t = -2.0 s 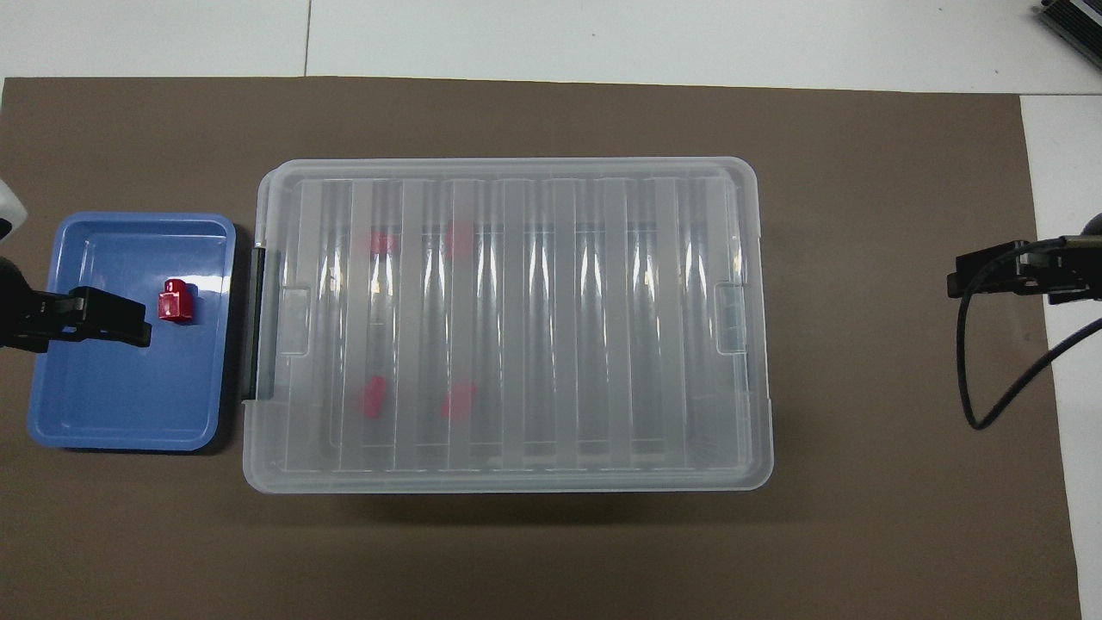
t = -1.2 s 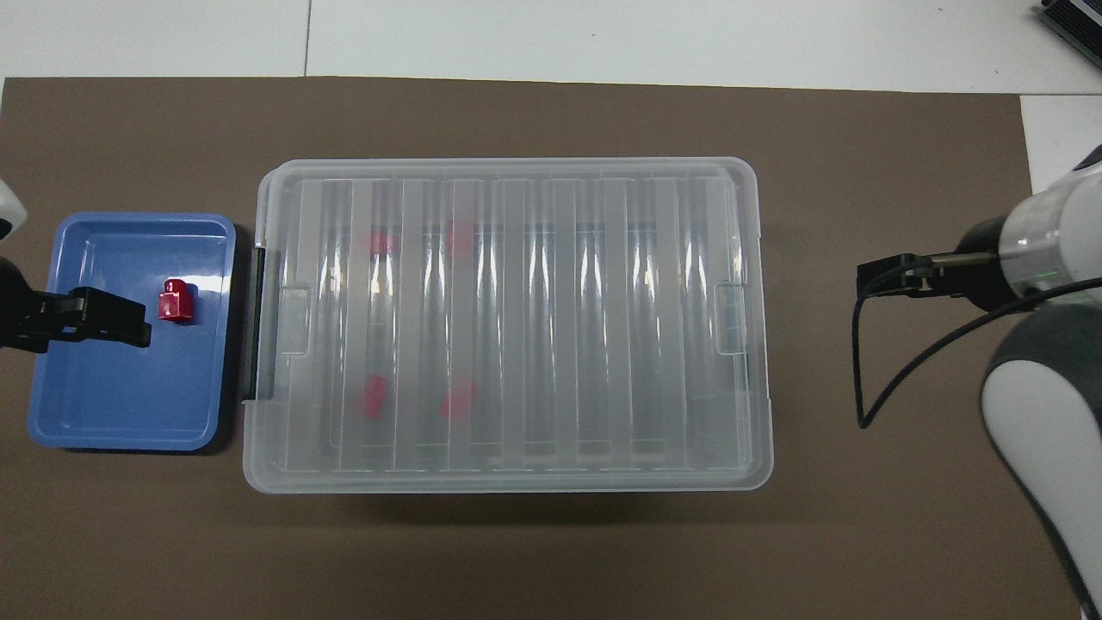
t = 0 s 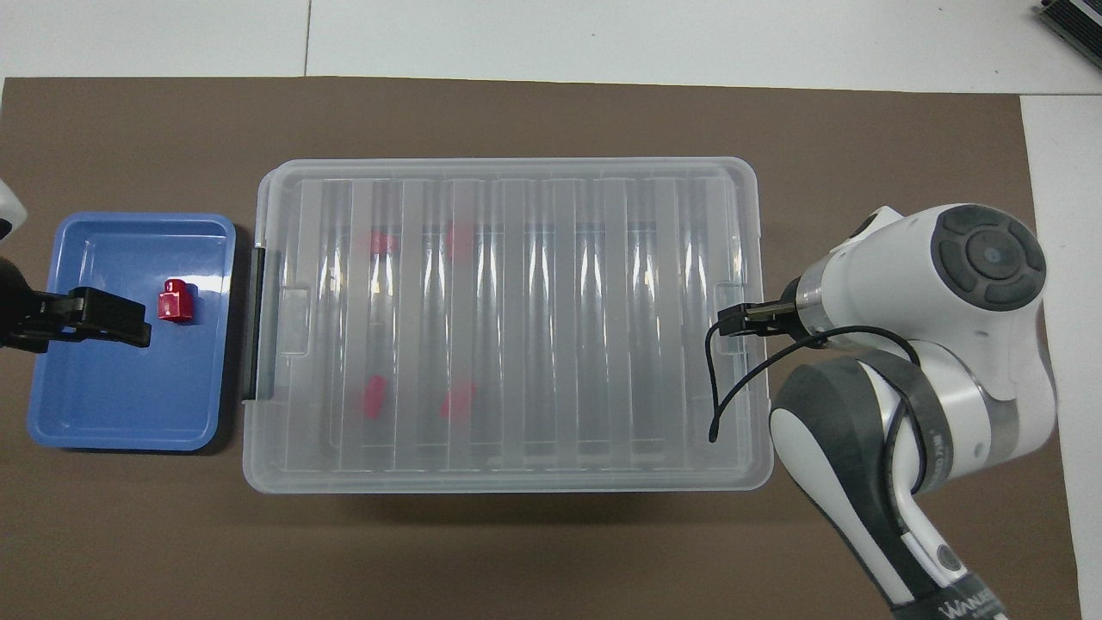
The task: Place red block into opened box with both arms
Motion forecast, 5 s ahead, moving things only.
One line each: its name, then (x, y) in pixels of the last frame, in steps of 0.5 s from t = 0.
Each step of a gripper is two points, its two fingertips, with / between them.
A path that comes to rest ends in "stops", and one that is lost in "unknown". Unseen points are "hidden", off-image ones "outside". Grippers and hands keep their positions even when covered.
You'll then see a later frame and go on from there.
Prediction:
clear ribbed plastic lid: (508, 324) (508, 324) (509, 324) (527, 322) (559, 322) (588, 320) (616, 320) (634, 320) (650, 320) (659, 320) (674, 320)
robot's left gripper: (138, 334)/(41, 340) (138, 334)/(41, 341) (138, 334)/(41, 341) (138, 334)/(41, 341) (138, 334)/(41, 341) (138, 334)/(41, 341) (137, 334)/(39, 341) (89, 338)/outside (51, 304)/outside (72, 295)/outside (125, 286)/(51, 294)
robot's right gripper: (809, 322)/(738, 326) (816, 324)/(745, 327) (824, 321)/(754, 324) (836, 317)/(764, 321) (866, 311)/(795, 315) (892, 309)/(821, 312) (921, 307)/(848, 309) (944, 308)/(871, 308) (956, 309)/(883, 308) (966, 310)/(892, 309) (981, 310)/(907, 310)

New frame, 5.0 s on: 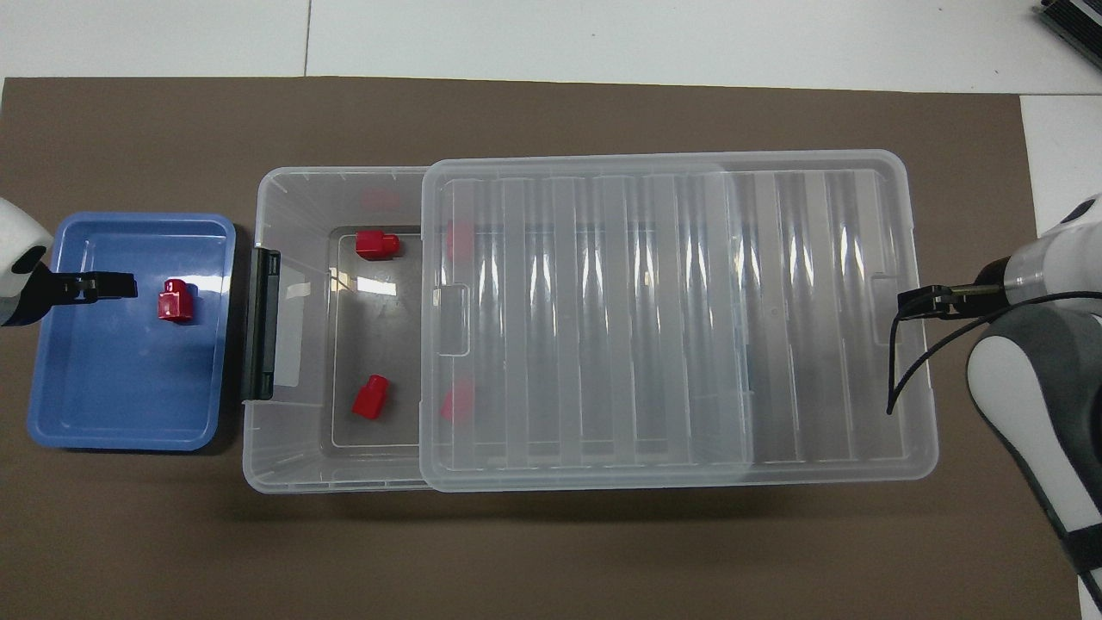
clear ribbed plastic lid: (673, 320) (681, 320) (692, 320) (697, 320) (709, 322) stops
red block: (176, 301) (176, 301) (176, 301) (176, 301) (176, 301) (171, 301) (148, 303) (129, 305) (237, 306) (338, 310) (371, 313)
robot's left gripper: (123, 286)/(49, 294) (162, 281)/(94, 292) (208, 285)/(146, 291) (194, 292)/(132, 293) (197, 299)/(136, 300) (182, 300)/(159, 300) (168, 303)/(144, 303) (135, 304)/(107, 306) (252, 293)/(224, 300) (361, 297)/(334, 306) (384, 305)/(359, 314)
robot's right gripper: (981, 310)/(907, 310) (988, 311)/(914, 311) (1000, 312)/(924, 312) (1005, 312)/(929, 312) (1021, 313)/(944, 315) (1023, 313)/(946, 314) (1036, 308)/(957, 310) (1083, 303)/(994, 303) (1090, 316)/(998, 311) (1086, 323)/(994, 316) (1072, 321)/(981, 315)

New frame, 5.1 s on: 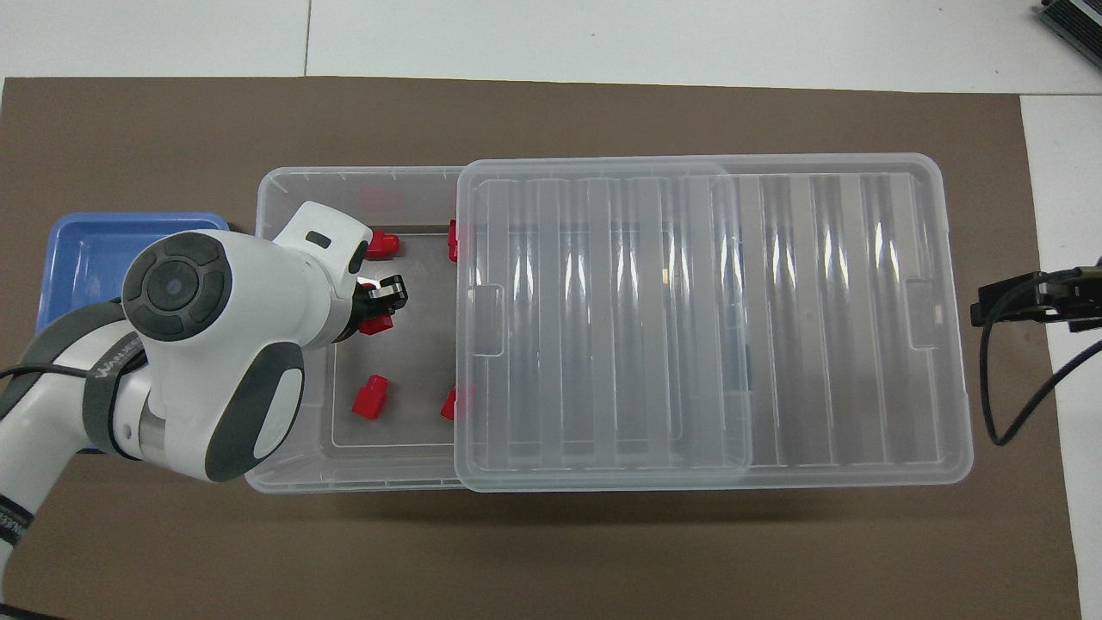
robot's left gripper: (385, 303)/(360, 312) (388, 309)/(365, 316) (392, 310)/(370, 317) (395, 315)/(374, 322) (400, 314)/(379, 320) (401, 313)/(379, 320) (415, 308)/(358, 324) (414, 305)/(356, 321) (404, 307)/(340, 325) (378, 310)/(305, 328) (242, 327)/(154, 340)

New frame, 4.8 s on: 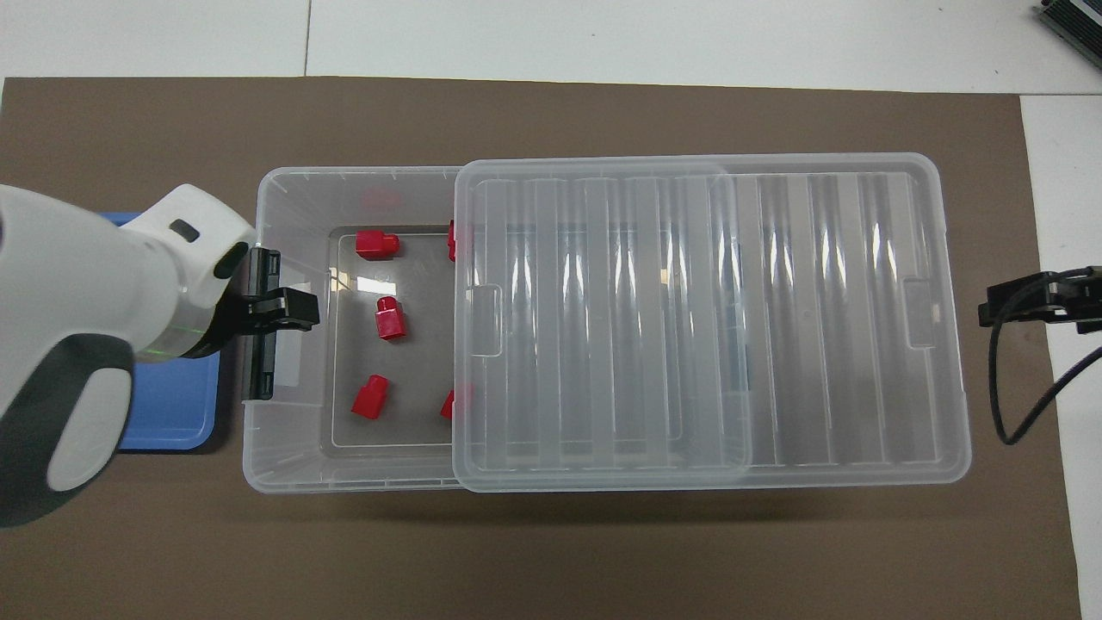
robot's left gripper: (296, 319)/(212, 334) (146, 333)/(53, 343) (38, 345)/outside (38, 347)/outside (92, 335)/(2, 323) (82, 346)/outside (37, 353)/outside (28, 359)/outside (11, 365)/outside (7, 361)/outside (21, 351)/outside
robot's right gripper: (1080, 321)/(988, 315) (1079, 321)/(988, 315) (1079, 321)/(988, 315) (1079, 321)/(988, 315) (1079, 321)/(988, 315) (1079, 321)/(988, 315) (1079, 321)/(987, 315) (1080, 309)/(992, 309) (1051, 275)/(1022, 279) (1001, 266)/(1001, 266) (951, 265)/(951, 265)

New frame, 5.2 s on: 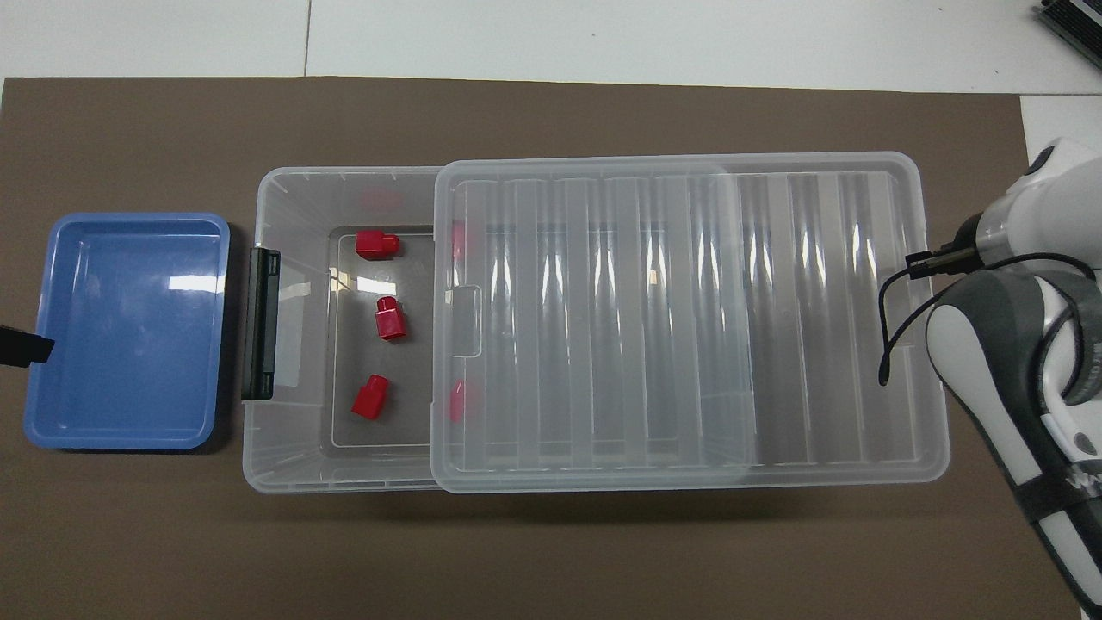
clear ribbed plastic lid: (687, 322) (636, 322) (583, 324) (557, 324) (540, 324) (529, 324) (520, 324) stops
robot's left gripper: (36, 348)/outside (36, 348)/outside (32, 348)/outside (33, 337)/outside (33, 336)/outside (37, 335)/outside (94, 325)/outside (94, 325)/outside (83, 325)/outside stops
robot's right gripper: (931, 263)/(930, 264) (883, 264)/(883, 264) (835, 269)/(834, 269) (808, 273)/(808, 273) (789, 277)/(788, 277) (785, 277)/(785, 277) (772, 280)/(772, 280) (816, 271)/(815, 272) (919, 284)/(918, 284) (1004, 309)/(936, 307) (1052, 327)/(955, 324)

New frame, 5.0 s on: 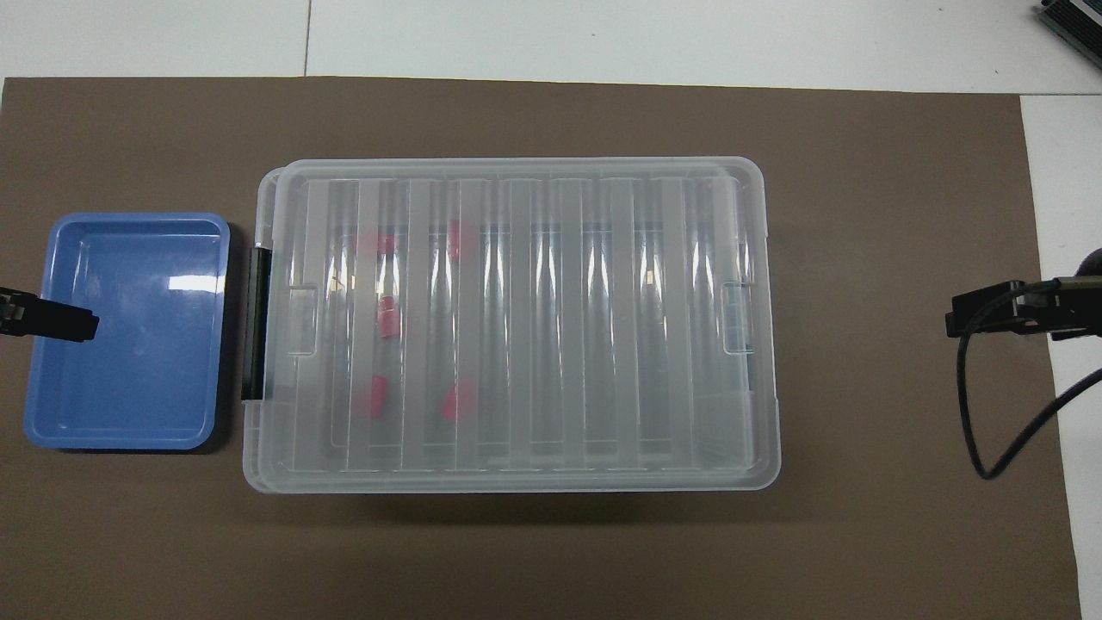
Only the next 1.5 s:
robot's right gripper: (1053, 327)/(956, 324) (1074, 316)/(977, 312) (1077, 323)/(980, 318) (1068, 313)/(971, 310)

